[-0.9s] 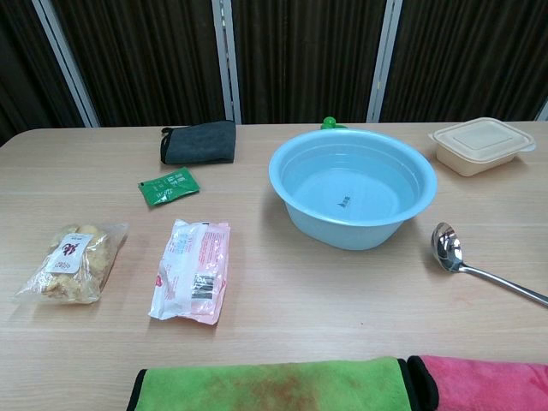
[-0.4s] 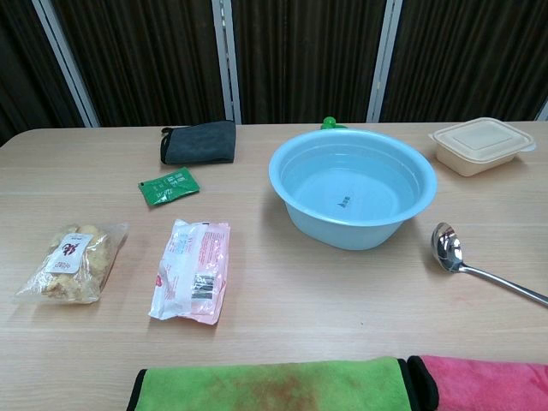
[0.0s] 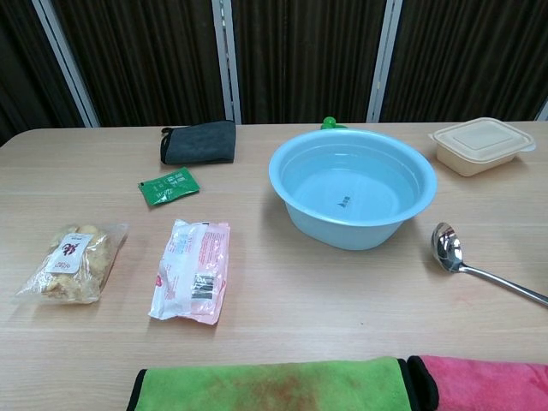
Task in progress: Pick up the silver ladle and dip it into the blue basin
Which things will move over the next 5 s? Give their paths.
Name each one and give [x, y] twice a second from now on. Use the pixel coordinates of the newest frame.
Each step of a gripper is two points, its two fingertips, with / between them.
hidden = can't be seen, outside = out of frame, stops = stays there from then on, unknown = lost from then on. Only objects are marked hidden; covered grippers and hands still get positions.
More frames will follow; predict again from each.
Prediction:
silver ladle: [478, 265] [478, 265] [478, 265] [478, 265] [478, 265] [478, 265] [478, 265] [478, 296] [487, 317] [488, 315] [492, 306]
gripper with orange fingertips: outside outside outside [543, 277]/[546, 313] [524, 277]/[540, 313] [529, 283]/[545, 313] [530, 289]/[546, 310] [534, 294]/[545, 309] [539, 295]/[546, 308] [546, 286]/[546, 299] outside

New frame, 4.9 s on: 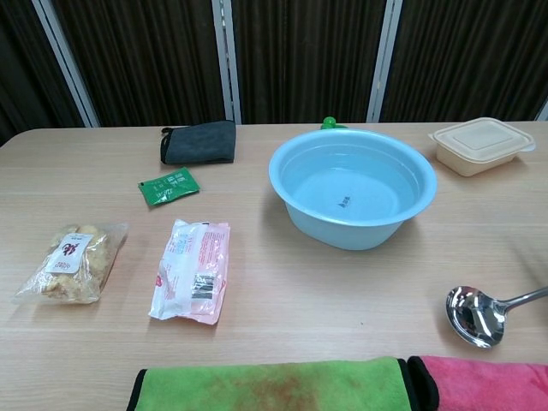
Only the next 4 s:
silver ladle: [490, 312] [500, 284] [488, 214] [471, 174] [430, 164] [393, 168] [385, 178] [379, 184] [377, 179]
gripper with orange fingertips: outside outside outside [546, 112]/[546, 122] [491, 118]/[495, 128] [432, 136]/[437, 146] [419, 153]/[424, 162] [409, 164]/[414, 173] [410, 154]/[415, 164]

